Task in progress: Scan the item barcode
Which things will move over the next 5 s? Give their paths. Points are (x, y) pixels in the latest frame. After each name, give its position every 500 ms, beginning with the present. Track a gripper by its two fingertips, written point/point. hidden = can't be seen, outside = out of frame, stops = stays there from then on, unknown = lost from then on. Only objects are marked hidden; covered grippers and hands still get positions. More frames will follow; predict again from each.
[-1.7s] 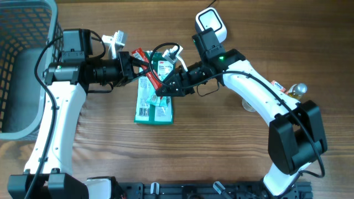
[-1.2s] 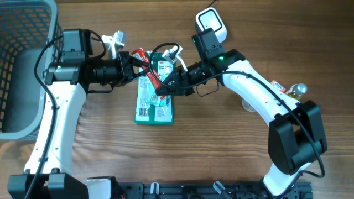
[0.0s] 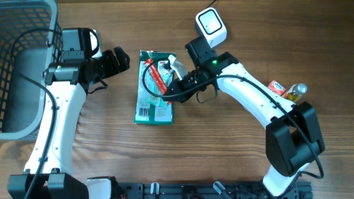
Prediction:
red stick packet: (158, 81) (167, 80) (170, 79) (170, 79) (170, 79) (170, 79) (170, 79) (171, 79) (171, 78) (174, 68) (178, 53)
robot's left gripper: (102, 70)/(127, 59) (91, 77)/(118, 66) stops
robot's right gripper: (165, 98)/(165, 98) (174, 96)/(174, 96) (174, 96)/(174, 95) (174, 96)/(175, 96) (174, 96)/(175, 96) (174, 96)/(175, 96) (174, 96)/(175, 96) (174, 96)/(175, 96) (175, 95)/(176, 95) (178, 93)/(178, 93) (195, 47)/(195, 46)

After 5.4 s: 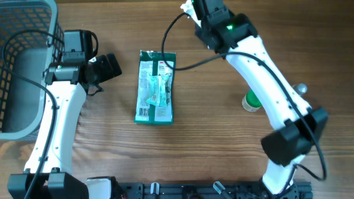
robot's right gripper: (217, 21)/(218, 20) (229, 28)/(229, 27) (231, 34)/(232, 34) (232, 38)/(232, 37) (238, 25)/(239, 24) (239, 69)/(240, 69) (228, 103)/(229, 103) (227, 104)/(227, 104) (226, 103)/(227, 103) (223, 102)/(223, 102) (233, 109)/(234, 109)

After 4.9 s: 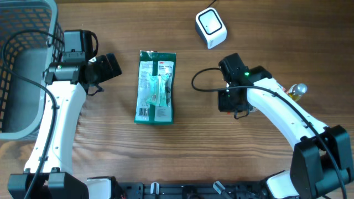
red stick packet: (228, 93) hidden hidden (238, 108) (238, 108) (238, 108) (238, 108) (238, 108) (238, 108) hidden hidden
robot's left gripper: (88, 77)/(115, 66) (88, 77)/(115, 66) (88, 77)/(115, 66) (88, 77)/(115, 66) (88, 77)/(115, 66) (87, 71)/(114, 59) (107, 70)/(122, 63) (137, 89)/(144, 87) (147, 100)/(154, 99) (150, 101)/(152, 100) (146, 100)/(147, 100)
robot's right gripper: (228, 107)/(229, 107) (243, 110)/(244, 110) (239, 113)/(242, 113) (232, 116)/(240, 115) (179, 83)/(187, 82) (165, 79)/(173, 79) (162, 76)/(172, 76) (165, 79)/(171, 79) (163, 86)/(169, 87) (160, 88)/(162, 88) (160, 88)/(161, 88)

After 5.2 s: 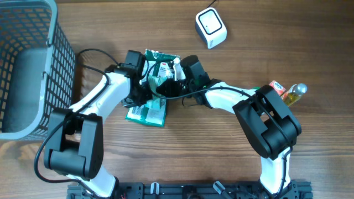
robot's left gripper: (142, 102)/(142, 102) (139, 96)/(139, 96) (150, 90)/(150, 90) (148, 90)/(148, 90) (130, 91)/(132, 90) (136, 92)/(136, 92) (143, 93)/(144, 92) (145, 96)/(146, 96) (144, 96)/(145, 96) (145, 96)/(145, 96) (128, 78)/(128, 78)
robot's right gripper: (158, 90)/(159, 90) (159, 90)/(160, 90) (159, 90)/(160, 90) (160, 89)/(160, 89) (158, 89)/(162, 89) (157, 80)/(164, 80) (156, 80)/(164, 81) (156, 78)/(164, 78) (154, 82)/(160, 81) (155, 82)/(156, 82) (154, 84)/(154, 83)

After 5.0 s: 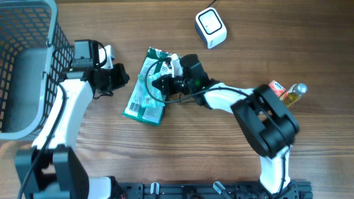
small light teal packet: (152, 91) (176, 96) (187, 73) (198, 50) (206, 32) hidden (216, 11) (212, 16) (207, 22) (215, 65) (222, 101)
robot's left gripper: (128, 78)/(128, 78) (109, 78)/(132, 70) stops
robot's right gripper: (154, 84)/(154, 83) (178, 88)/(178, 87) (183, 91)/(184, 91) (205, 54)/(206, 54) (214, 19)/(215, 18) (220, 0)/outside (207, 6)/(208, 5) (202, 15)/(202, 14) (201, 20)/(201, 20) (217, 13)/(218, 12) (217, 96)/(218, 96)

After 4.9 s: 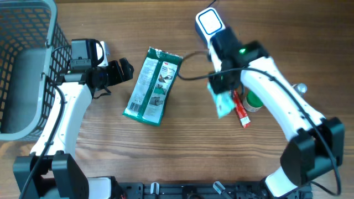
small light teal packet: (221, 99) (225, 108) (229, 108) stops
green 3M package: (153, 86) (153, 86) (153, 86) (153, 86) (153, 86) (153, 86) (153, 86) (162, 91) (171, 95) (177, 97) (176, 97)
robot's left gripper: (108, 78)/(131, 70) (108, 78)/(131, 70) (108, 78)/(131, 70) (108, 78)/(131, 70) (108, 78)/(131, 70) (121, 74)/(121, 74) (136, 85)/(136, 85) (143, 92)/(143, 92) (158, 98)/(158, 98) (161, 100)/(161, 100) (160, 100)/(161, 100)
robot's right gripper: (219, 91)/(220, 90) (219, 97)/(230, 95) (202, 89)/(216, 89) (181, 93)/(206, 95) (183, 94)/(195, 96) (184, 97)/(194, 99) (186, 95)/(197, 97) (188, 92)/(203, 97) (185, 98)/(198, 103) (178, 101)/(189, 105) (175, 101)/(182, 104)

